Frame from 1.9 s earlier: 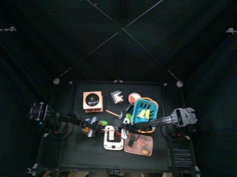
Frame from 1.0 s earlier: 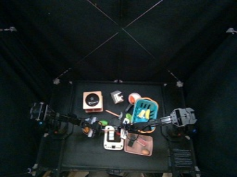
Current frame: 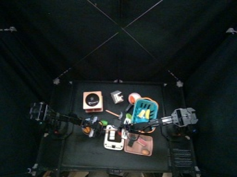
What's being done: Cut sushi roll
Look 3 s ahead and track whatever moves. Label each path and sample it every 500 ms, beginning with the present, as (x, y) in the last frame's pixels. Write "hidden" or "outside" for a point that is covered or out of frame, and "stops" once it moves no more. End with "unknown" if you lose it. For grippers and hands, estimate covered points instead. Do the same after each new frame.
small red cup: (120, 132) (122, 133) (122, 133) (123, 134) (124, 134) stops

